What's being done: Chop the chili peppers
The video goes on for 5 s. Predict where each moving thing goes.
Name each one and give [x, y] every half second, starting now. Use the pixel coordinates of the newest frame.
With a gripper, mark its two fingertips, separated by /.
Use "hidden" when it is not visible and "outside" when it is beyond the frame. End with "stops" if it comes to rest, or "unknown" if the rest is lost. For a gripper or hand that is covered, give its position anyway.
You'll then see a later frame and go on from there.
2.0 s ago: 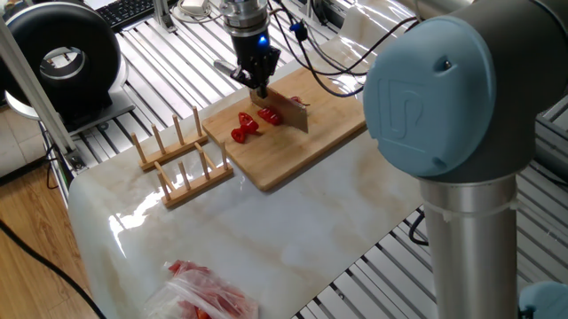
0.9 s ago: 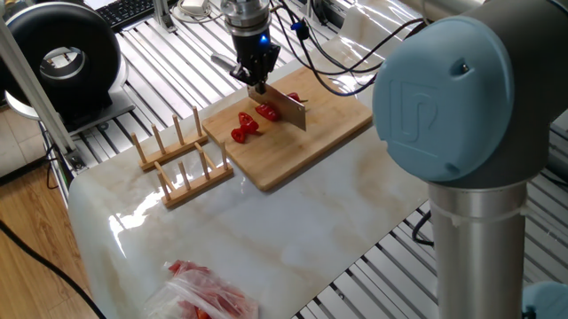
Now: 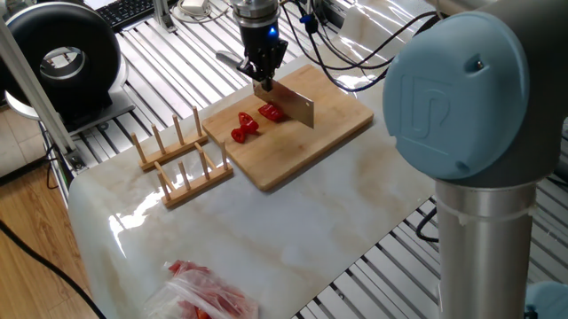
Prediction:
steel cleaver: [277, 96] [282, 99] [286, 103] [287, 106] [287, 108] [285, 108] [281, 106] stops
gripper: [268, 89]/[268, 89] [275, 93]/[275, 93] [277, 97]/[278, 97] [277, 99]/[277, 99] [275, 101]/[276, 101] [274, 100]/[275, 100] [266, 98]/[266, 98] [271, 100]/[271, 99] [274, 100]/[275, 100] [267, 98]/[267, 97] [265, 96]/[265, 96]

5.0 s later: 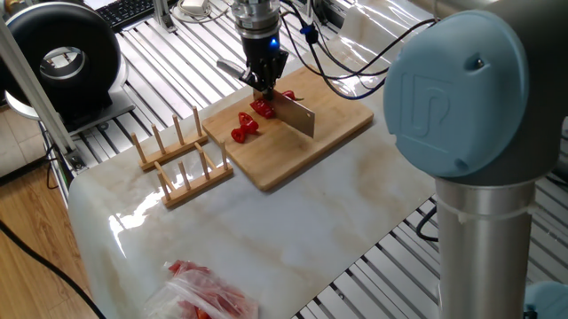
steel cleaver: [278, 105] [277, 102] [278, 104] [280, 103] [276, 105] [272, 108] [267, 106] [269, 92] [272, 80] [277, 74] [276, 76]
red chili slice: [262, 109] [259, 106] [260, 107] [262, 109] [257, 112] [253, 115] [249, 118] stops
gripper: [265, 96]/[265, 96] [268, 96]/[268, 95] [269, 98]/[269, 98] [272, 96]/[272, 95] [270, 97]/[271, 96] [262, 100]/[263, 99] [257, 100]/[258, 100] [260, 84]/[260, 83] [264, 70]/[264, 70] stops

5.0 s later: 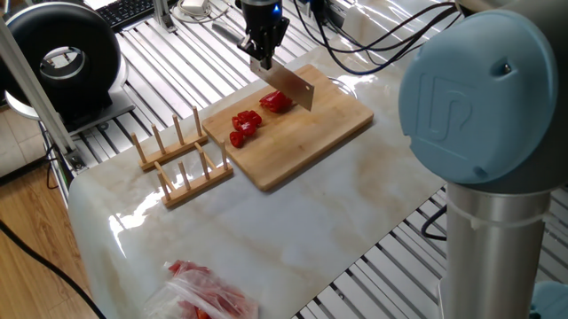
steel cleaver: [276, 76] [271, 77] [271, 78] [272, 80] [273, 82] [274, 82] [274, 83] [275, 85] stops
gripper: [267, 68]/[267, 67] [264, 67]/[265, 67] [262, 68]/[263, 68] [264, 71]/[264, 71] [265, 72]/[265, 72] [265, 73]/[266, 72] [266, 74]/[267, 73] [266, 76]/[266, 75] [265, 77]/[265, 77] stops

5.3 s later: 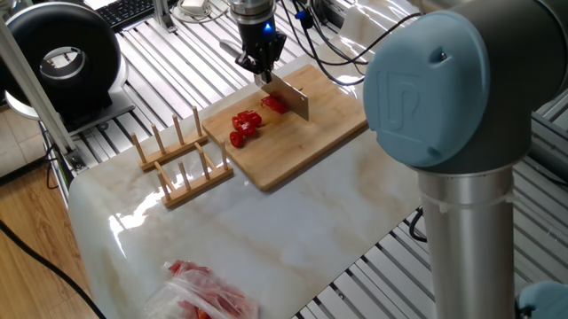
gripper: [263, 81]/[264, 81] [263, 82]/[263, 82] [263, 82]/[264, 82] [264, 82]/[264, 82] [265, 84]/[265, 84] [265, 85]/[266, 84] [266, 85]/[266, 84] [266, 84]/[266, 83] [268, 86]/[268, 86] [272, 89]/[273, 89] [273, 88]/[273, 88]

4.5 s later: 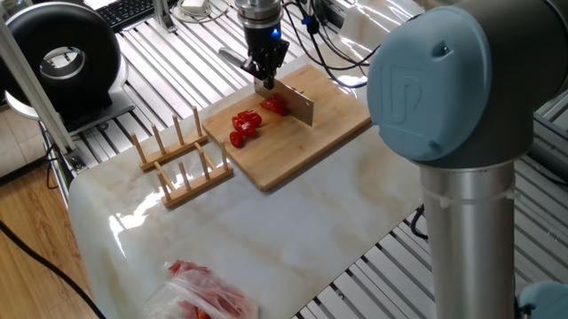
steel cleaver: [279, 95] [281, 95] [285, 94] [291, 97] [293, 101] [288, 99] [281, 97] [276, 95] [270, 93] [259, 93] [254, 92]
red chili slice: [272, 106] [279, 109] [282, 110] [282, 110] [282, 110] [279, 109] [276, 108] [273, 109] [270, 110] [263, 114] [258, 116]
gripper: [272, 89]/[272, 89] [273, 88]/[274, 88] [276, 86]/[276, 86] [282, 89]/[283, 89] [284, 95]/[284, 95] [279, 90]/[279, 89] [271, 89]/[271, 89] [270, 90]/[270, 89] [261, 86]/[261, 85] [251, 85]/[251, 85] [242, 85]/[242, 85]

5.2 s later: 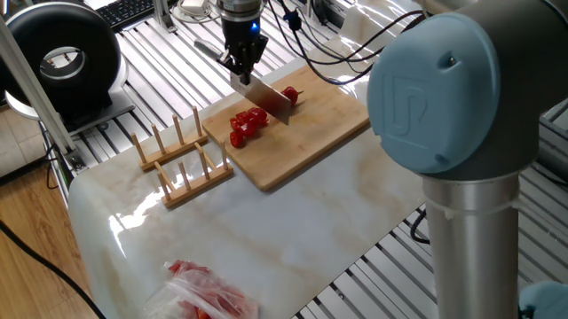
steel cleaver: [254, 91] [260, 82] [272, 69] [279, 68] [281, 74] [283, 77] [284, 79] [283, 81] stops
gripper: [245, 83]/[245, 83] [252, 74]/[253, 74] [262, 62]/[262, 62] [271, 59]/[272, 59] [273, 65]/[273, 65] [275, 68]/[276, 68] [276, 70]/[276, 70] [274, 73]/[275, 72] stops

